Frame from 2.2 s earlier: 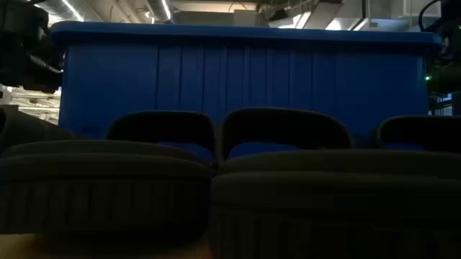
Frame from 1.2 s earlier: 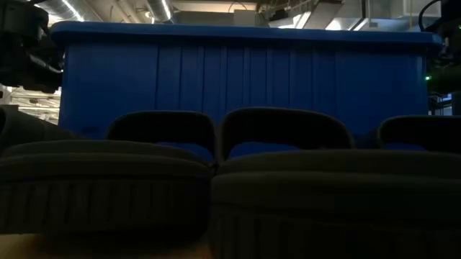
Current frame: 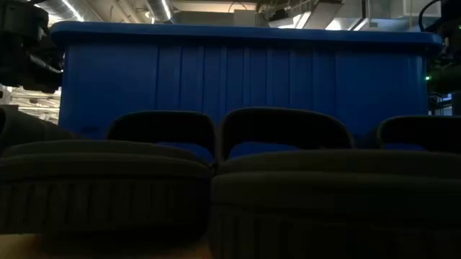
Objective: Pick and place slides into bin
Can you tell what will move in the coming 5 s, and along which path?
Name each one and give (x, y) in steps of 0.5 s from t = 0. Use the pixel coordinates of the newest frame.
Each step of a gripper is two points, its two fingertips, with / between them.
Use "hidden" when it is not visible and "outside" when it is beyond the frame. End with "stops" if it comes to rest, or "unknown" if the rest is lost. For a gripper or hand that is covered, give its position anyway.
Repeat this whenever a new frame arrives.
right gripper: (385, 90)/(400, 90) (385, 90)/(400, 90) (385, 90)/(400, 90) (385, 90)/(400, 90) (383, 85)/(399, 85) (379, 68)/(395, 69) (369, 18)/(385, 22) outside outside outside outside

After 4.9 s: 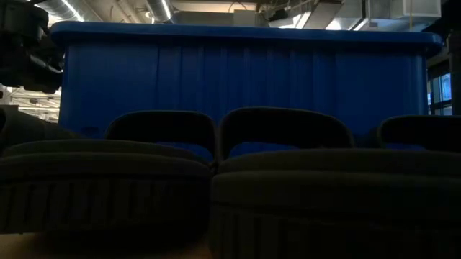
dark slide sandal: hidden hidden hidden hidden hidden hidden hidden hidden hidden (288, 14) (295, 29)

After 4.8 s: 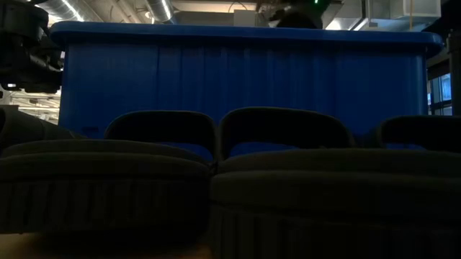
right gripper: (282, 20)/(291, 20) (282, 47)/(290, 47) (281, 74)/(290, 74) (283, 96)/(292, 96) (281, 104)/(298, 104) (276, 96)/(302, 97) (273, 75)/(301, 77) (271, 55)/(299, 58) (261, 31)/(285, 37) (251, 11)/(271, 20) outside

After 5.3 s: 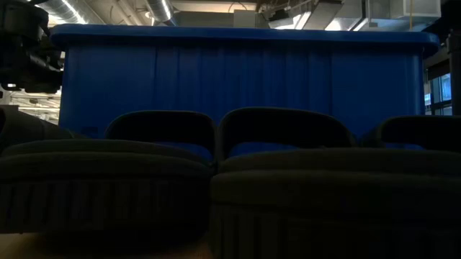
dark slide sandal: (441, 158) (441, 158) (441, 158) (441, 158) (441, 158) (441, 158) (441, 158) (441, 158) (445, 126) hidden hidden
right gripper: outside outside (426, 40)/(440, 40) (436, 79)/(457, 78) (423, 117)/(450, 119) (390, 121)/(416, 122) (370, 131)/(393, 129) (389, 138)/(402, 138) (419, 94)/(431, 95) outside outside

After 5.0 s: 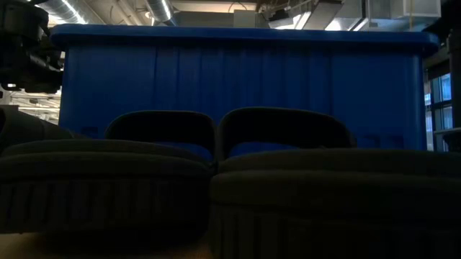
right gripper: outside outside (256, 42)/(264, 42) (258, 60)/(267, 60) (261, 83)/(269, 83) (263, 101)/(272, 101) (263, 106)/(272, 106) (262, 116)/(273, 116) (258, 118)/(279, 118) stops

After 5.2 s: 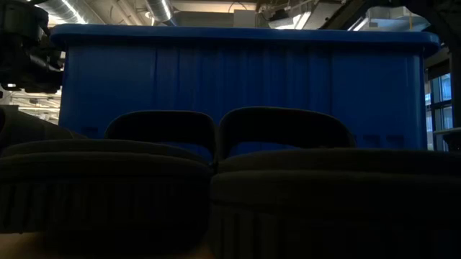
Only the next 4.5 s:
blue plastic bin: (243, 105) (243, 105) (243, 105) (243, 105) (243, 105) (245, 105) (248, 105) (252, 104) stops
right gripper: (256, 115)/(281, 115) (252, 94)/(277, 94) (249, 72)/(274, 72) (231, 52)/(256, 54) (228, 57)/(252, 59) (243, 86)/(265, 86) (247, 94)/(269, 94) (251, 103)/(273, 103) (242, 82)/(263, 82) (227, 53)/(248, 53)

